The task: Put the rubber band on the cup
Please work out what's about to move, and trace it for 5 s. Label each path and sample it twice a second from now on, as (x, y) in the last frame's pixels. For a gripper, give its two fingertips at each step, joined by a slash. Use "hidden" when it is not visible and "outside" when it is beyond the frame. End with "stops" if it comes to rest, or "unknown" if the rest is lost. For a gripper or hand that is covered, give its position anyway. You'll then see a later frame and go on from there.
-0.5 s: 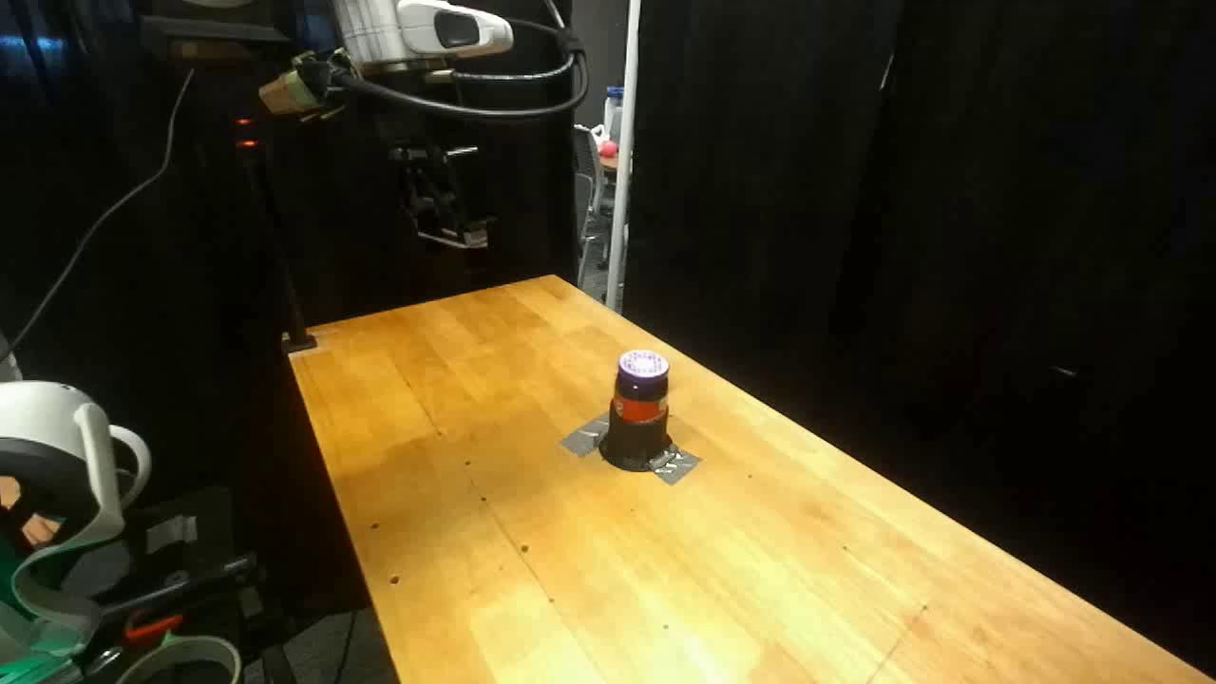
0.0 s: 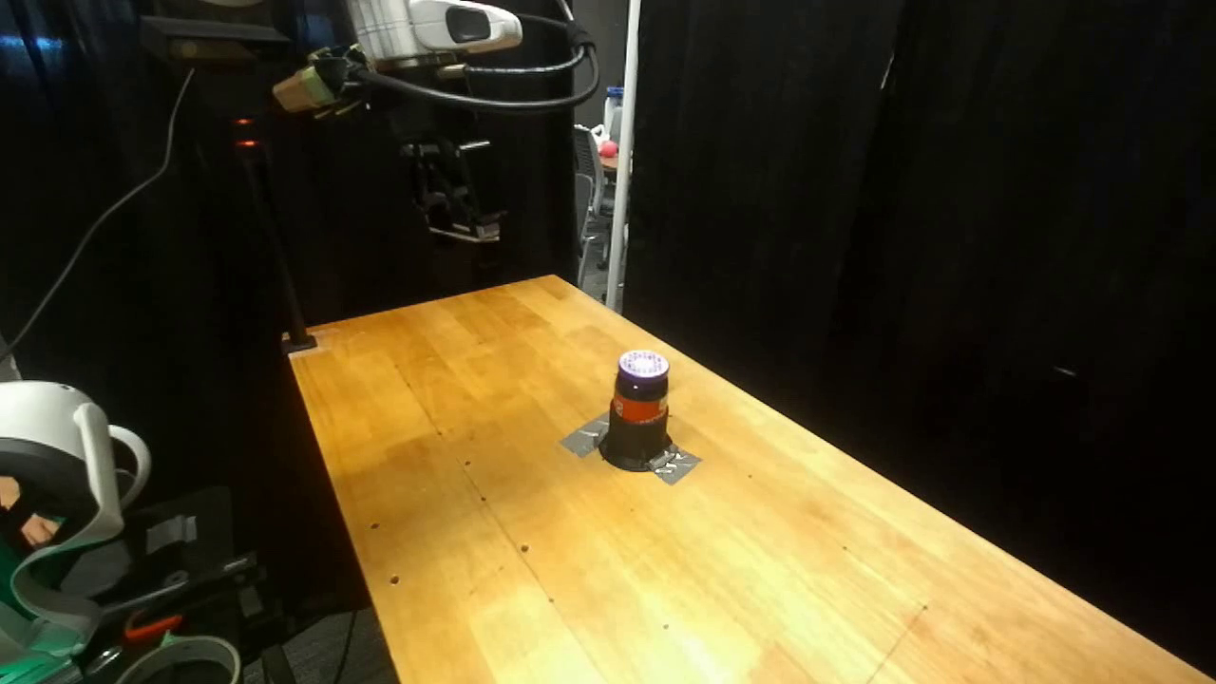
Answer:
thin rubber band: (464, 232) (545, 265) (627, 298) (670, 334) (664, 356) (658, 368) (648, 380) (640, 388) stops
gripper: (493, 260)/(452, 248) (628, 266)/(581, 250) (685, 327)/(639, 301) (696, 363)/(650, 336) (686, 388)/(640, 360) (684, 397)/(639, 368) (669, 405)/(626, 372) (651, 414)/(611, 376) (633, 430)/(600, 394) (622, 426)/(611, 413) (636, 420)/(634, 417)

